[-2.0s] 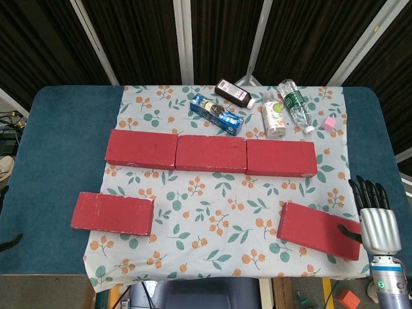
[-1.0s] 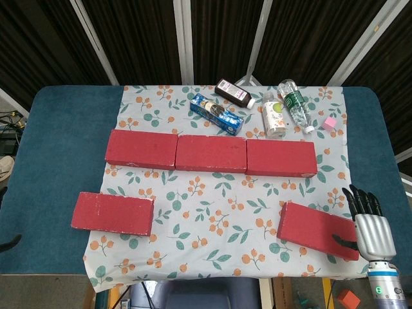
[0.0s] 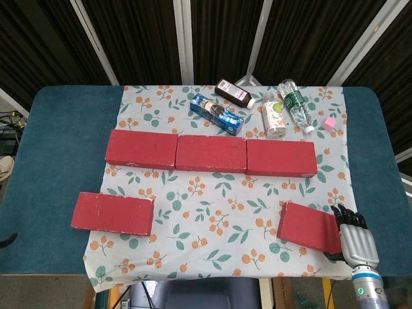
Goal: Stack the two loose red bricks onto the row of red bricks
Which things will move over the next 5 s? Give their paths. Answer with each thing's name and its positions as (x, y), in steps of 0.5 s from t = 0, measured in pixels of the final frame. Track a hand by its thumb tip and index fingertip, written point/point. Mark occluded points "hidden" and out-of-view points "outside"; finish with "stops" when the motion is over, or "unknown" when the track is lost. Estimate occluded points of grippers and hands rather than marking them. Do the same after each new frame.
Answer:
red brick: (319, 231) (319, 231) (319, 231) (318, 228) (317, 226) (316, 214) (308, 176) (273, 150) (251, 138) (241, 145) (239, 149)
left robot hand: (17, 234)/(0, 185) (16, 234)/(0, 185) (16, 234)/(0, 185) (16, 233)/(0, 185) (17, 234)/(0, 185) (16, 234)/(0, 185) (11, 230)/(0, 183) (7, 229)/(0, 181) stops
right robot hand: (324, 253)/(332, 206) (317, 252)/(323, 208) (313, 249)/(318, 205) (310, 246)/(313, 203) (309, 244)/(313, 201) (308, 234)/(312, 189) (301, 198)/(296, 151) (268, 167)/(261, 126) (248, 155)/(241, 116) (238, 162)/(231, 123) (236, 166)/(228, 128)

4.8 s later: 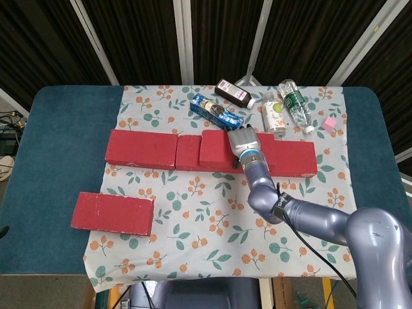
left robot hand: (8, 227)/(0, 179) (8, 227)/(0, 179) (7, 227)/(0, 179) (7, 227)/(0, 179) (7, 227)/(0, 180) (7, 227)/(0, 180) (6, 227)/(0, 180) (5, 227)/(0, 179) (5, 225)/(0, 177) (12, 223)/(0, 176) (33, 235)/(18, 187)
right robot hand: (235, 167)/(227, 128) (238, 166)/(230, 127) (240, 166)/(232, 127) (241, 167)/(234, 128) (241, 167)/(234, 129) (240, 168)/(233, 128) (240, 168)/(232, 128) (241, 167)/(232, 126) (245, 167)/(236, 123) (262, 172)/(254, 122) (308, 203)/(314, 154)

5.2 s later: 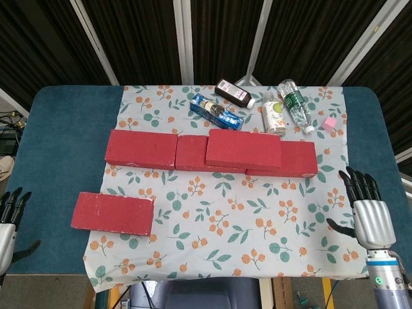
left robot hand: (39, 241)/(30, 192) (52, 244)/(56, 193) (66, 237)/(79, 190) (85, 232)/(101, 188) (96, 231)/(112, 188) (97, 233)/(113, 191) (99, 233)/(114, 191) (101, 231)/(118, 190) (106, 230)/(123, 191) (107, 229)/(125, 189) (107, 227)/(125, 189)
right robot hand: (327, 220)/(340, 172) (333, 229)/(346, 183) (330, 229)/(345, 184) (330, 228)/(346, 184) (333, 227)/(350, 183) (333, 227)/(351, 183) stops

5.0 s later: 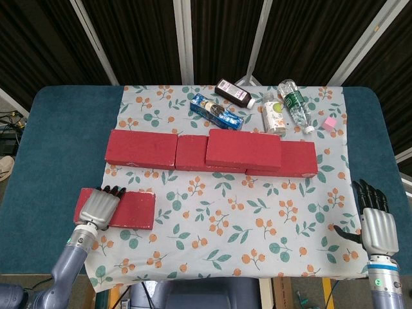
red brick: (115, 208) (123, 186) (137, 157) (149, 134) (158, 138) (160, 140) (164, 142) (169, 144) stops
left robot hand: (107, 227)/(125, 189) (115, 206)/(131, 166) (128, 176)/(144, 136) (141, 151)/(159, 113) (149, 153)/(169, 118) (151, 155)/(171, 120) (155, 157)/(175, 122) (160, 159)/(180, 124) stops
right robot hand: (334, 226)/(353, 182) (336, 225)/(355, 182) (341, 222)/(363, 180) (352, 218)/(377, 177) (354, 218)/(380, 178) (354, 218)/(380, 178) (356, 218)/(384, 178) (359, 218)/(388, 178) stops

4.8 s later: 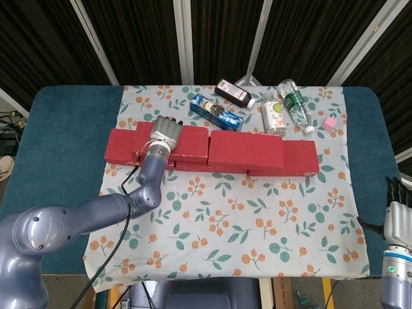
left robot hand: (162, 158)/(182, 122) (162, 159)/(182, 124) (162, 160)/(181, 125) (162, 160)/(181, 125) (163, 161)/(181, 125) (164, 162)/(182, 126) (164, 163)/(182, 126) (164, 163)/(180, 125) (163, 163)/(180, 122) (161, 169)/(183, 127) (162, 185)/(187, 147)

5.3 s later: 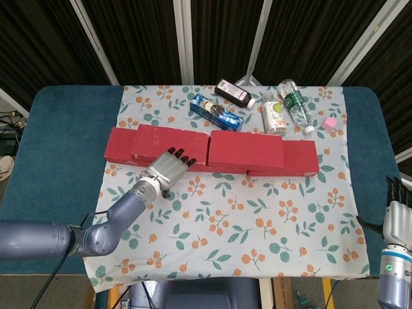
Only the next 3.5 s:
left robot hand: (167, 196)/(196, 160) (176, 207)/(206, 172) (180, 204)/(210, 171) (182, 201)/(212, 168) (183, 199)/(212, 166) (181, 197)/(209, 163) (159, 190)/(184, 150) (102, 190)/(114, 143)
right robot hand: (357, 217)/(388, 178) (359, 217)/(389, 178) (359, 217)/(389, 178) (359, 217)/(389, 178) (359, 217)/(389, 178) (359, 217)/(389, 178) (357, 218)/(386, 178) (352, 220)/(373, 177)

